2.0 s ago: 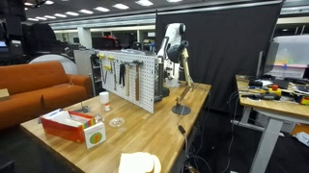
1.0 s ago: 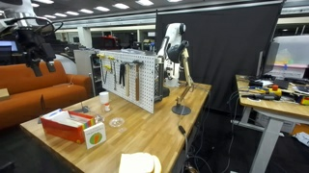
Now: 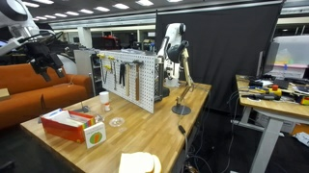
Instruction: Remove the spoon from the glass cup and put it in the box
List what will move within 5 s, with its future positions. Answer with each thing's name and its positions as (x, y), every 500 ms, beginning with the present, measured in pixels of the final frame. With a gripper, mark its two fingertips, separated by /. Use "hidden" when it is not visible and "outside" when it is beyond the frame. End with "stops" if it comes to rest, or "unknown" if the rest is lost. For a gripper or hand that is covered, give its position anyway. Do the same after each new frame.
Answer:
gripper: (62, 77)/(50, 81) (76, 88)/(64, 93) (75, 87)/(63, 92) (83, 97)/(71, 102) (90, 104)/(78, 109) (94, 101)/(82, 108) (97, 103)/(85, 112) (95, 104)/(84, 112) (93, 108)/(89, 111) (92, 110)/(92, 110) (93, 108)/(92, 109)

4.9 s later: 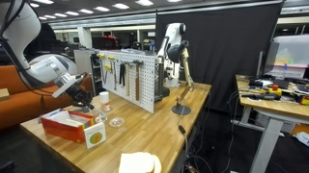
light blue spoon: (99, 112) (100, 105) (95, 98) (90, 91) (88, 98) (86, 105) (80, 106) (75, 107) (69, 108) (70, 114) (69, 118)
gripper: (93, 109)/(92, 109) (94, 102)/(93, 103) (81, 92)/(81, 92) (77, 85)/(77, 85) (83, 85)/(83, 85) (72, 98)/(72, 97) (63, 101)/(63, 101) (56, 99)/(57, 98) (57, 104)/(57, 103) (57, 108)/(57, 107) (58, 106)/(58, 102)

